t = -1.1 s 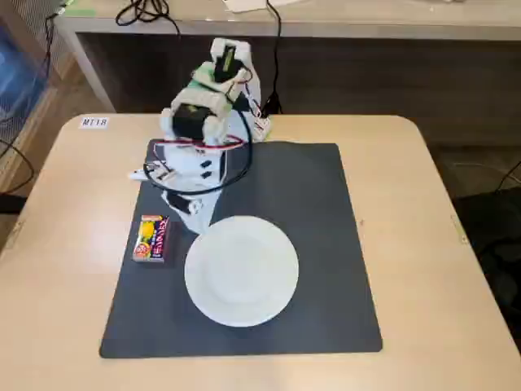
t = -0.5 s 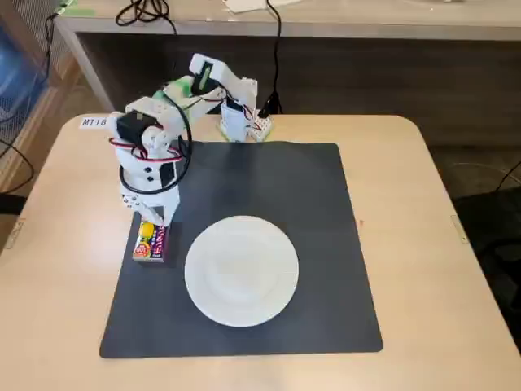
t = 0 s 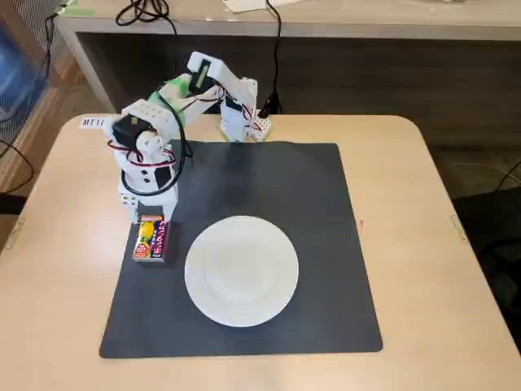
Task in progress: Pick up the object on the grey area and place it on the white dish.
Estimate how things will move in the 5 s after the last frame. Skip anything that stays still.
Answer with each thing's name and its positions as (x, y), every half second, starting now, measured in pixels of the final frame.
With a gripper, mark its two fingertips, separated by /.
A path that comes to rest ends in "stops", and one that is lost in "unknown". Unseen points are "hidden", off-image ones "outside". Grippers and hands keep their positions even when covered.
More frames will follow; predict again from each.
colorful candy box: (152, 239) (152, 239) (152, 239) (153, 239) (158, 241) (165, 242) (212, 251) (245, 259) stops
white robot gripper: (135, 224)/(167, 222) (119, 222)/(173, 224) (133, 230)/(180, 227) (138, 230)/(173, 230) (144, 232)/(174, 232) (152, 236)/(182, 233) (194, 249)/(222, 236) (230, 262)/(249, 242) (231, 272)/(250, 243) (248, 239)/(258, 217) (266, 185)/(265, 179)

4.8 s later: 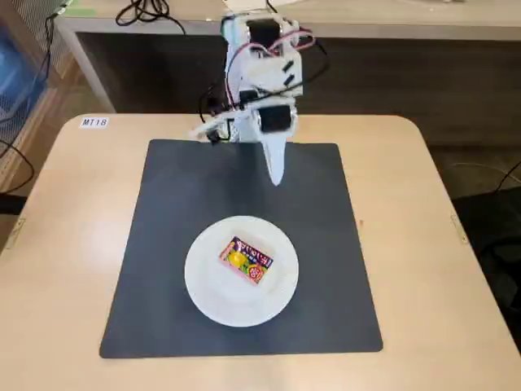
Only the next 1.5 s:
white robot gripper: (276, 185)/(275, 179) (250, 184)/(250, 179) (247, 187)/(247, 182) (246, 189)/(246, 184)

